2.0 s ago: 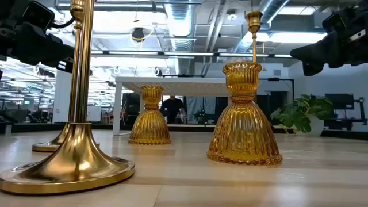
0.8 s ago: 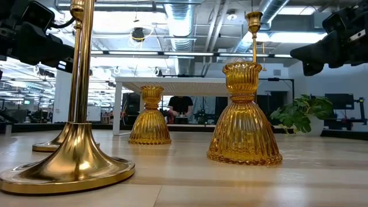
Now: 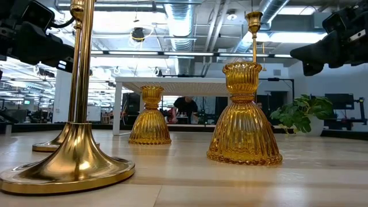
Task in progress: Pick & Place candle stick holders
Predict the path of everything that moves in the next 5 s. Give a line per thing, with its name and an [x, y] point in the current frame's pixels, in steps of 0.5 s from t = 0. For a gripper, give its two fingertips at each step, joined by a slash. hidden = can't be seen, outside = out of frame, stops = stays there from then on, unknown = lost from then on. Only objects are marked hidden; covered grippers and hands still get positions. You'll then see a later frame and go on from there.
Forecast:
tall brass candlestick: [255, 79] [255, 79] [255, 79] [255, 79] [255, 79] [255, 79] [254, 72] [242, 38] [215, 31] [215, 52] [216, 51]
robot's left gripper: [71, 52]/[71, 52] [74, 44]/[73, 44] [74, 41]/[74, 41] [76, 36]/[75, 36] stops
robot's right gripper: [290, 55]/[290, 55] [290, 53]/[290, 53] [289, 52]/[289, 52] [285, 55]/[285, 55] [270, 56]/[268, 57] [249, 59]/[242, 67] [246, 57]/[245, 57] outside [207, 13]/[207, 13] [209, 45]/[209, 46] [215, 39]/[215, 43]

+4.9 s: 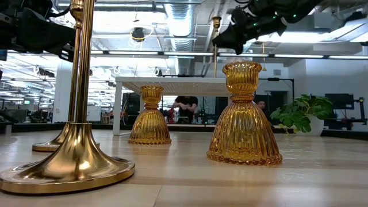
medium brass candlestick: [72, 76] [72, 76] [72, 76] [72, 76] [72, 76] [72, 76] [72, 76] [71, 76] [68, 76] [69, 75] [93, 56]
robot's left gripper: [76, 35]/[76, 34] [76, 35]/[76, 35] [64, 55]/[63, 55] [57, 68]/[56, 68] [47, 59]/[46, 58] [48, 54]/[48, 54] [62, 59]/[49, 54] [74, 60]/[57, 53] [82, 51]/[65, 43] [83, 48]/[76, 45] [93, 7]/[91, 6]
robot's right gripper: [212, 41]/[212, 43] [239, 30]/[238, 38] outside/[246, 6] [254, 15]/[253, 16] [261, 37]/[261, 38] [252, 65]/[252, 66] [251, 69]/[251, 70] stops

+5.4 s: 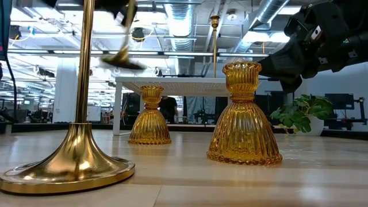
medium brass candlestick: [127, 28] [155, 39] [183, 51] [189, 57] stops
robot's left gripper: outside [178, 22]/[178, 22] [185, 44]/[185, 44] [190, 55]/[190, 55] [188, 54]/[190, 52] [166, 38]/[167, 36] [104, 20]/[103, 19] [51, 25]/[48, 24] [99, 47]/[83, 40] [107, 39]/[53, 18] [117, 42]/[52, 17]
robot's right gripper: [251, 70]/[251, 70] [251, 70]/[251, 70] [249, 72]/[249, 73] [249, 77]/[249, 77] [249, 77]/[249, 77] [249, 77]/[249, 77] [248, 74]/[248, 74] stops

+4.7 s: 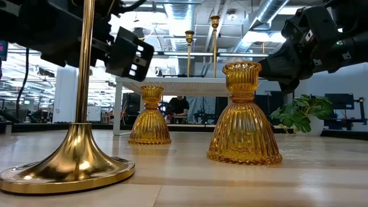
short brass candlestick: [78, 86] [78, 86] [96, 60] [114, 33] [132, 15] [152, 33] [164, 49] [165, 61] stops
robot's left gripper: [130, 46]/[79, 25] [113, 20]/outside outside [128, 23]/[124, 20] outside [165, 11]/[166, 11] [167, 45]/[167, 45] [170, 55]/[170, 55] [169, 59]/[169, 59] [167, 62]/[169, 61] [161, 53]/[164, 51]

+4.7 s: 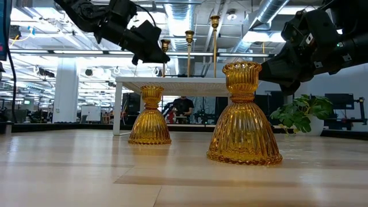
robot's left gripper: [166, 60]/[169, 59] [153, 53]/[156, 50] [126, 41]/[125, 40] [101, 60]/[101, 60] [95, 69]/[95, 69] [109, 83]/[103, 82] [132, 86]/[120, 83] [148, 94]/[143, 91] [155, 94]/[149, 89] [161, 100]/[157, 96] [160, 99]/[158, 97]

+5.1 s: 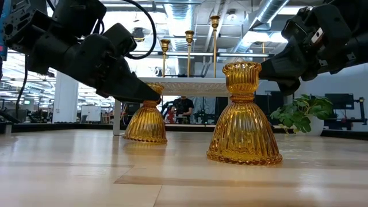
amber glass candle holder: [148, 114] [144, 55] [147, 39] [149, 55] [151, 65] stops
robot's left gripper: [159, 99]/[157, 96] [153, 42]/[151, 33] [151, 29]/[153, 24] [153, 46]/[157, 44] [154, 60]/[159, 58] [153, 61]/[159, 58] [152, 59]/[159, 55] [140, 37]/[145, 29] [131, 24]/[127, 16] outside outside
robot's right gripper: [251, 73]/[250, 73] [251, 73]/[250, 73] [251, 73]/[250, 73] [251, 74]/[251, 74] [251, 74]/[251, 74] [251, 74]/[251, 74] [251, 74]/[251, 74] [251, 74]/[251, 74] [252, 73]/[252, 73] [262, 70]/[261, 71] [279, 67]/[271, 76]

